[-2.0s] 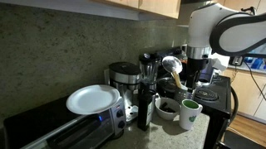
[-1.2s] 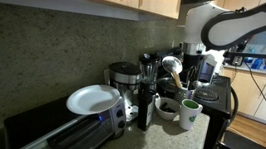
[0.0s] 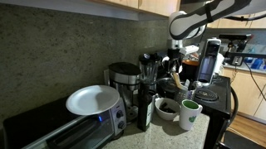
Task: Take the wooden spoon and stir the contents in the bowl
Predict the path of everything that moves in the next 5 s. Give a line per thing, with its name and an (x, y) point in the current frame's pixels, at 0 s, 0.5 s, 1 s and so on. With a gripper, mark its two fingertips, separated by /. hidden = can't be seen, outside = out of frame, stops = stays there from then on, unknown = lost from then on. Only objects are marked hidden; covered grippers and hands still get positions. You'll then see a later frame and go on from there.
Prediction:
wooden spoon: (179, 84) (179, 84) (179, 84) (179, 84) (179, 84) (179, 84) (177, 84) (176, 83) (178, 83) (181, 80) (182, 73)
metal mesh strainer: (174, 70) (174, 70) (174, 70) (174, 70) (174, 70) (174, 70) (168, 71) (167, 71) (170, 70) stops
gripper: (177, 73)/(169, 76) (177, 68)/(170, 72) (180, 68)/(172, 72) (183, 69)/(175, 73) (183, 72)/(175, 75) (179, 74)/(176, 76) (175, 75)/(174, 76) (173, 74)/(172, 74) (176, 72)/(175, 72) (178, 65)/(177, 65) (180, 52)/(179, 52)

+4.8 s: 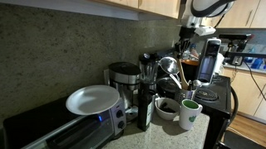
wooden spoon: (183, 77) (180, 68) (177, 74) (174, 80) (173, 91) (170, 94) (167, 94) (169, 96) stops
gripper: (180, 58)/(179, 58) (179, 45)/(178, 45) (172, 39)/(171, 39) (172, 55)/(171, 55) (173, 71)/(172, 71) (170, 74)/(169, 74) (164, 74)/(163, 74) (167, 76)/(166, 76) (166, 75)/(165, 76) (166, 77)/(165, 77) (170, 76)/(169, 77)

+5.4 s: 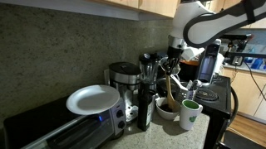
wooden spoon: (170, 95) (168, 95) (170, 95) (170, 95) (167, 94) (167, 95) (168, 95) (165, 89) (166, 79) (168, 69) (177, 64)
gripper: (169, 74)/(168, 74) (168, 75)/(167, 76) (170, 76)/(169, 76) (169, 73)/(168, 73) (166, 74)/(165, 75) (167, 76)/(166, 77) (170, 75)/(169, 76) (168, 70)/(167, 70) (170, 59)/(169, 59) (174, 47)/(173, 47) (181, 39)/(180, 39)

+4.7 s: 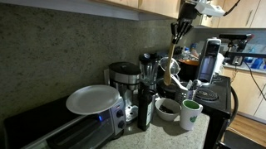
wooden spoon: (169, 66) (182, 63) (185, 67) (187, 73) (188, 79) (187, 82) (186, 82) (185, 82) (180, 81) (177, 81) (177, 81)
gripper: (175, 43)/(174, 43) (186, 39)/(184, 39) (193, 43)/(192, 43) (191, 52)/(190, 52) (190, 59)/(189, 59) (188, 63)/(187, 64) (187, 65)/(185, 65) (185, 65)/(184, 65) (187, 68)/(183, 69) (191, 74)/(180, 76) (191, 71)/(179, 74)

